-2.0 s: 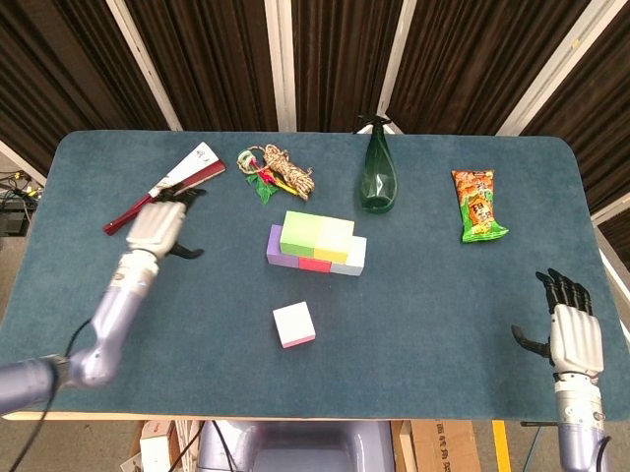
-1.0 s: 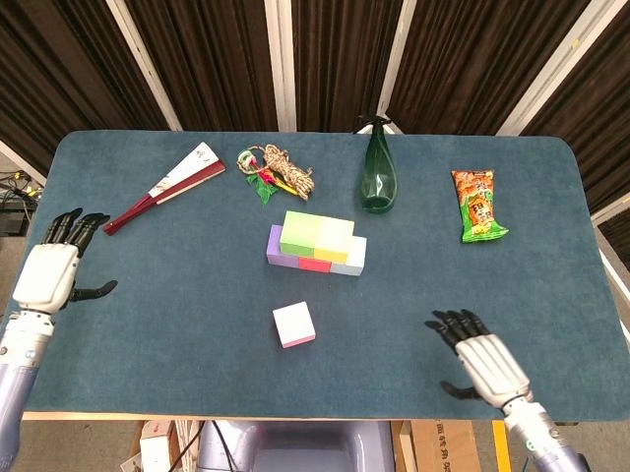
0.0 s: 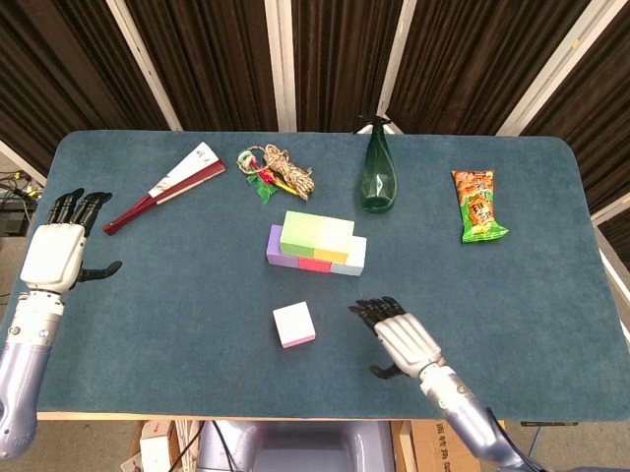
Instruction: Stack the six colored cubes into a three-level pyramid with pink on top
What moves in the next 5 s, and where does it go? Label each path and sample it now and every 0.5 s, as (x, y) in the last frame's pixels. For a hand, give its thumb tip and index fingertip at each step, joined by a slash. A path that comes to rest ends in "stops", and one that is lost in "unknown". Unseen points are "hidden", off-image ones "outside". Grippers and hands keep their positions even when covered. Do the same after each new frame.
pink cube: (294, 324) (294, 324) (294, 324) (294, 324) (294, 324) (294, 324) (295, 322) (302, 320) (319, 312) (377, 281) (390, 246)
left robot hand: (121, 263)/(111, 195) (113, 258)/(100, 189) (108, 256)/(92, 188) (103, 256)/(86, 189) (98, 256)/(80, 189) (96, 256)/(79, 190) (96, 257)/(80, 192) (93, 256)/(77, 192) (90, 254)/(72, 190) (91, 255)/(74, 190) (92, 253)/(78, 188)
right robot hand: (370, 368)/(349, 308) (342, 368)/(321, 307) (321, 362)/(298, 305) (302, 357)/(279, 303) (294, 351)/(273, 302) (290, 344)/(274, 301) (292, 341)/(278, 299) (300, 338)/(286, 296) (318, 332)/(305, 290) (373, 302)/(367, 257) (384, 266)/(383, 220)

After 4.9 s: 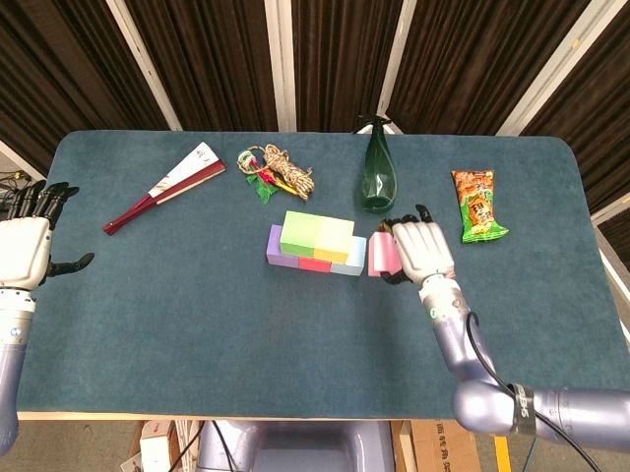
pink cube: (387, 255) (408, 192) (347, 215) (326, 217) (319, 217) stops
left robot hand: (93, 254)/(79, 189) (86, 250)/(70, 183) (89, 251)/(76, 182) (86, 256)/(72, 187) (84, 261)/(69, 192) (81, 262)/(65, 192) stops
right robot hand: (382, 274)/(380, 229) (400, 213)/(400, 162) (337, 232)/(339, 184) (316, 233)/(320, 187) (307, 233)/(309, 188) (305, 236)/(307, 191) stops

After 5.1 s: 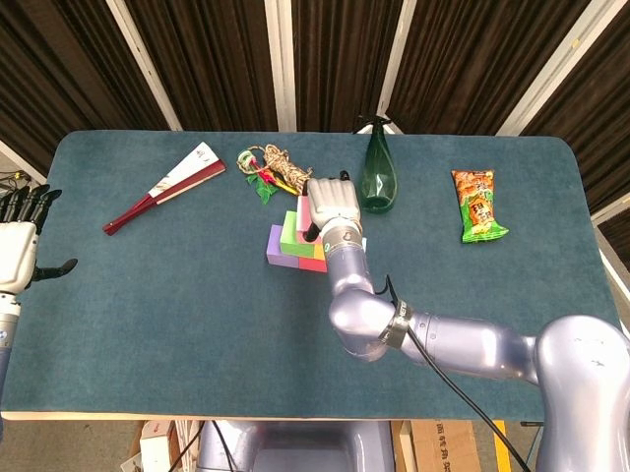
right robot hand: (304, 235)/(304, 192) (304, 235)/(304, 192) (308, 237)/(308, 193) (305, 238)/(306, 194) (306, 236)/(307, 193) (306, 237)/(307, 193) (307, 238)/(308, 192) (307, 239)/(308, 190) (306, 240)/(308, 189) (306, 243)/(306, 188) (324, 248)/(323, 184)

